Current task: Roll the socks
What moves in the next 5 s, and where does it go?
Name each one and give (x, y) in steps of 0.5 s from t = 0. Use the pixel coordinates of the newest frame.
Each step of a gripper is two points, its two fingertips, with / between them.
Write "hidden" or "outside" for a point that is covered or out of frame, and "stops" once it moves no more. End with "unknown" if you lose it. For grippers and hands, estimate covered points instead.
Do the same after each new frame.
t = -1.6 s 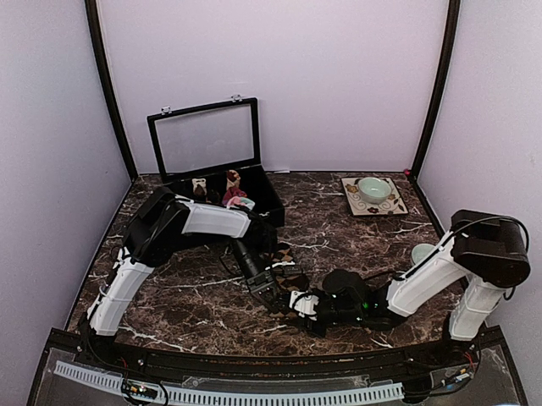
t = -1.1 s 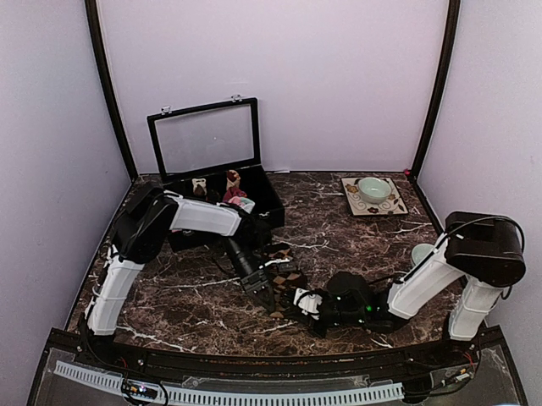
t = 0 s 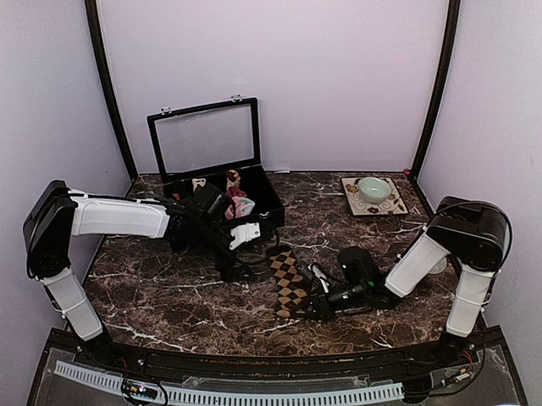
robot's left gripper: (253, 247)/(256, 278) (281, 293)/(275, 313) (280, 304)/(279, 310) (282, 310)/(281, 311) (278, 316)/(278, 317) (278, 316)/(278, 316) (278, 315)/(278, 315) (278, 315)/(278, 315) (277, 314)/(277, 316) (257, 307)/(257, 312) (260, 292)/(257, 303)
robot's right gripper: (293, 314)/(293, 313) (291, 310)/(291, 310) (291, 309)/(291, 309) (297, 309)/(302, 306) (313, 307)/(317, 297) (301, 333)/(301, 319) (285, 329)/(285, 317) (285, 326)/(285, 315) (285, 320)/(285, 315) (285, 316)/(285, 314) (290, 313)/(290, 313)

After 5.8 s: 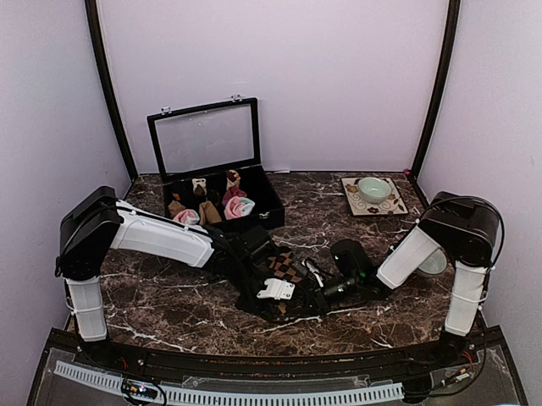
robot's left gripper: (278, 304)/(273, 318) (280, 298)/(275, 313) (283, 306)/(278, 320) (283, 305)/(280, 314) (286, 303)/(286, 305) (284, 306)/(284, 307) (275, 319)/(275, 320) (277, 317)/(277, 317) (276, 316)/(276, 316) (276, 315)/(276, 316) (255, 293)/(255, 300)
robot's right gripper: (289, 311)/(289, 311) (290, 311)/(290, 311) (290, 311)/(290, 311) (290, 312)/(290, 312) (290, 308)/(294, 299) (313, 308)/(329, 292) (333, 292)/(348, 266) (299, 327)/(301, 309) (285, 330)/(285, 315) (284, 322)/(285, 313) (287, 316)/(287, 314)

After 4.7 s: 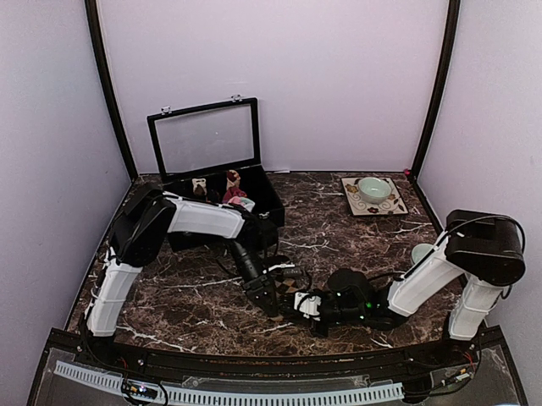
robot's left gripper: (273, 311)/(273, 315) (244, 254)/(248, 282) (252, 279)/(248, 307) (274, 296)/(269, 311) (273, 305)/(273, 306) (277, 304)/(277, 305) stops
robot's right gripper: (285, 317)/(285, 315) (288, 316)/(288, 314) (282, 311)/(282, 310) (282, 311)/(283, 310) (282, 310)/(283, 310) (290, 311)/(300, 295) (320, 272)/(343, 260) (324, 295)/(332, 278) (291, 318)/(292, 300) (287, 316)/(287, 302) (286, 311)/(286, 298)

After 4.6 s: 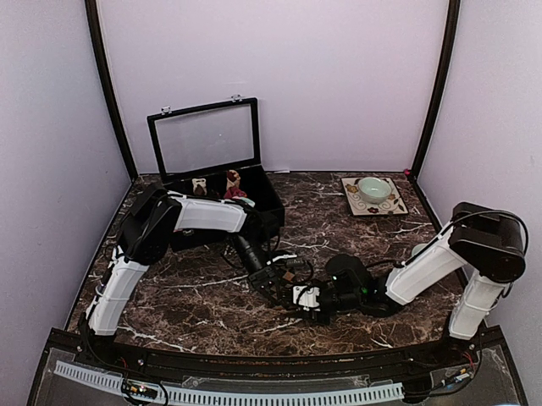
robot's left gripper: (278, 304)/(278, 305) (278, 304)/(278, 305) (273, 302)/(273, 305) (249, 285)/(249, 291) (250, 297)/(248, 305) (271, 295)/(268, 305) (274, 294)/(271, 304) (276, 292)/(272, 303) (274, 287)/(271, 300) (273, 285)/(270, 298) (277, 289)/(274, 302)
robot's right gripper: (286, 314)/(286, 301) (286, 310)/(286, 297) (283, 302)/(283, 300) stops

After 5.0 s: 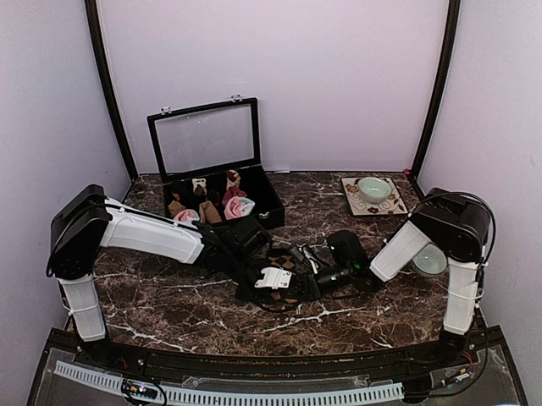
brown argyle sock: (282, 277) (284, 275) (286, 273) (288, 277) (289, 277) (289, 277) (288, 278) (285, 278) (277, 278) (272, 278) (268, 278)
robot's left gripper: (277, 289)/(274, 302) (279, 292)/(277, 297) (280, 291)/(279, 295) (279, 294)/(278, 298) (283, 300)/(282, 302) (282, 303)/(282, 304) (282, 303)/(282, 304) (272, 293)/(271, 303) (243, 280)/(243, 296) (256, 288)/(251, 306) (268, 293)/(264, 308)
robot's right gripper: (285, 299)/(285, 299) (286, 299)/(286, 298) (293, 298)/(307, 288) (334, 276)/(354, 266) (312, 316)/(315, 302) (291, 307)/(292, 295) (292, 302)/(293, 293) (288, 297)/(288, 294) (285, 298)/(286, 296) (274, 299)/(275, 298) (273, 300)/(274, 300)

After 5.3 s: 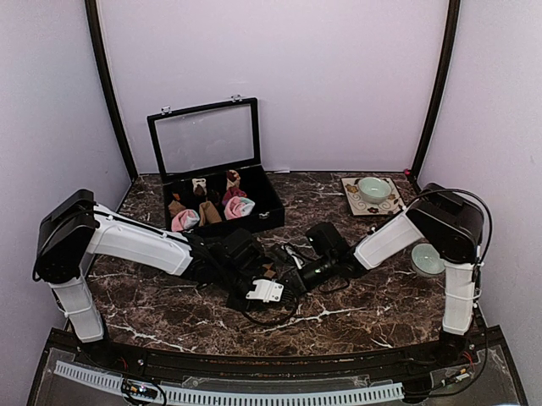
brown argyle sock: (268, 278) (268, 278) (269, 279) (271, 279) (272, 280) (273, 281) (274, 282) (281, 284) stops
robot's left gripper: (268, 295)/(264, 307) (266, 290)/(261, 308) (266, 285)/(262, 303) (265, 293)/(265, 294) (269, 297)/(268, 299) (270, 298)/(269, 300) (270, 298)/(269, 301) (277, 303)/(276, 305) (274, 305)/(273, 307) (275, 303)/(274, 304) (271, 302)/(271, 303)
robot's right gripper: (274, 300)/(275, 300) (275, 300)/(275, 300) (275, 300)/(275, 300) (275, 299)/(276, 299) (288, 286)/(294, 284) (273, 267)/(273, 267) (273, 272)/(273, 272) (294, 272)/(295, 272) (309, 287)/(311, 285) (304, 310)/(311, 281) (318, 270)/(336, 250)

